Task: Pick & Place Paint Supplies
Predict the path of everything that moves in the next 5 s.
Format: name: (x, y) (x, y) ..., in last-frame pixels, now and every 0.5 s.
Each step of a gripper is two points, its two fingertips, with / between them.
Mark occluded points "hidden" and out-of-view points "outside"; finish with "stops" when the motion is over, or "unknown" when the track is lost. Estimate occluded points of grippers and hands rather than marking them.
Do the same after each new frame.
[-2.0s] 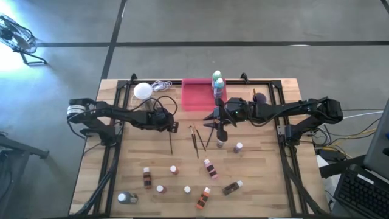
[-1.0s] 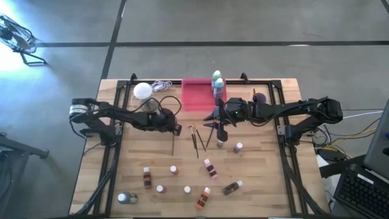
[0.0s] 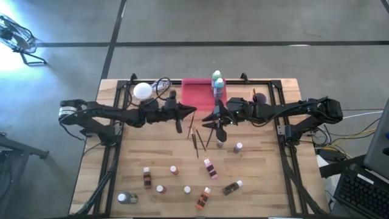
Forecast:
thin dark paintbrush: (192, 123) (190, 125) (190, 125) (193, 123) (193, 125) (193, 124) (197, 123) (221, 106) (246, 89) (257, 87) (260, 87)
robot's left gripper: (196, 108)/(196, 108) (195, 114)/(195, 114) (195, 113)/(195, 113) (197, 115)/(197, 115) (198, 115)/(198, 115) (198, 115)/(198, 115) (198, 111)/(197, 117) (191, 99)/(193, 108) stops
robot's right gripper: (202, 125)/(202, 121) (199, 122)/(199, 116) (198, 119)/(198, 113) (196, 119)/(196, 115) (195, 120)/(195, 117) (195, 118)/(195, 117) (195, 119)/(195, 118) (218, 105)/(218, 105) (252, 82)/(252, 82) (259, 83)/(259, 83) (262, 83)/(262, 83)

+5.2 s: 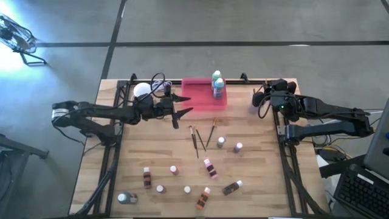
thin dark paintbrush: (261, 88) (260, 92) (257, 97) (257, 98) (256, 99) (256, 99) (256, 99) hidden hidden (256, 99) hidden
robot's left gripper: (191, 99)/(193, 108) (191, 99)/(194, 108) (191, 99)/(194, 108) (191, 99)/(194, 108) (191, 99)/(194, 108) (191, 99)/(194, 108) (191, 99)/(194, 108) (191, 99)/(194, 108) (191, 102)/(193, 110) (188, 109)/(191, 115) (179, 113)/(184, 117)
robot's right gripper: (263, 83)/(263, 83) (263, 89)/(263, 89) (259, 94)/(260, 94) (260, 96)/(260, 96) (260, 96)/(260, 96) (258, 95)/(263, 94) (257, 84)/(264, 83) (237, 86)/(241, 82) (229, 98)/(230, 96) (221, 107)/(222, 107) (235, 97)/(235, 97)

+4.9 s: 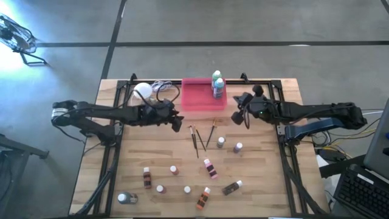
short fan paintbrush: (193, 137) (193, 137) (193, 137) (193, 137) (193, 137) (192, 137) (187, 137) (193, 126) (200, 121) (202, 118) (201, 117)
robot's left gripper: (179, 112)/(184, 117) (179, 119)/(185, 122) (185, 123)/(191, 125) (187, 124)/(193, 126) (188, 124)/(194, 127) (191, 126)/(192, 126) (191, 126)/(191, 126) (198, 116)/(198, 116) (209, 112)/(209, 112) stops
robot's right gripper: (233, 98)/(233, 98) (237, 97)/(237, 97) (237, 97)/(237, 97) (237, 98)/(237, 98) (237, 98)/(237, 98) (237, 98)/(237, 98) (237, 98)/(237, 98) (236, 99)/(236, 99) (219, 118)/(219, 118) (209, 126)/(209, 120) (202, 122)/(203, 115)

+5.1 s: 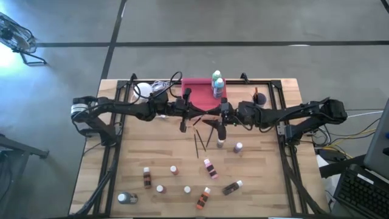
short fan paintbrush: (201, 117) (201, 117) (202, 116) (202, 116) (210, 114) (233, 101) (254, 91) (259, 91) (259, 94) (258, 98) (257, 100)
robot's left gripper: (206, 113)/(206, 113) (206, 113)/(206, 113) (206, 113)/(206, 113) (207, 111)/(206, 114) (201, 102)/(201, 112) (194, 95)/(197, 105) stops
robot's right gripper: (203, 121)/(204, 114) (203, 116)/(203, 112) (203, 113)/(203, 113) (203, 113)/(203, 113) (210, 113)/(210, 113) (243, 95)/(243, 95) (254, 89)/(254, 89) (261, 89)/(261, 89) (262, 90)/(262, 90) (260, 94)/(260, 94) (260, 97)/(260, 97)

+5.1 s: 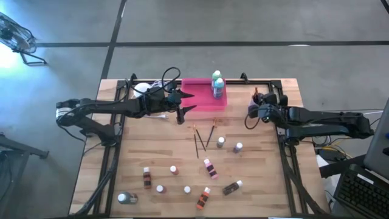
robot's left gripper: (194, 96)/(197, 105) (194, 96)/(197, 105) (194, 96)/(197, 105) (194, 96)/(197, 105) (194, 96)/(197, 105) (194, 96)/(197, 105) (194, 96)/(197, 105) (194, 97)/(196, 106) (190, 102)/(193, 110) (185, 112)/(188, 119) (164, 127)/(166, 136)
robot's right gripper: (260, 98)/(260, 98) (259, 98)/(259, 98) (260, 98)/(260, 98) (258, 98)/(262, 97) (257, 92)/(264, 91) (253, 85)/(258, 83) (236, 94)/(237, 93) (228, 107)/(228, 106) (226, 109)/(226, 109) (221, 113)/(221, 113) (217, 115)/(217, 115)

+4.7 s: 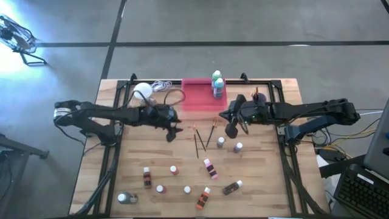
large dark paint bottle with white cap: (128, 198) (128, 198) (128, 198) (128, 198) (128, 198) (128, 197) (129, 196) (129, 195) (129, 194) (130, 193) (134, 189)
robot's left gripper: (181, 122)/(183, 130) (151, 136)/(152, 145) (131, 167)/(132, 177) (120, 184)/(123, 194) (106, 192)/(111, 200) (113, 200)/(118, 209) (114, 204)/(120, 213) (120, 197)/(126, 206) (117, 192)/(124, 201) (124, 189)/(131, 200) (131, 184)/(137, 196)
robot's right gripper: (219, 115)/(219, 115) (216, 116)/(216, 116) (213, 118)/(213, 118) stops

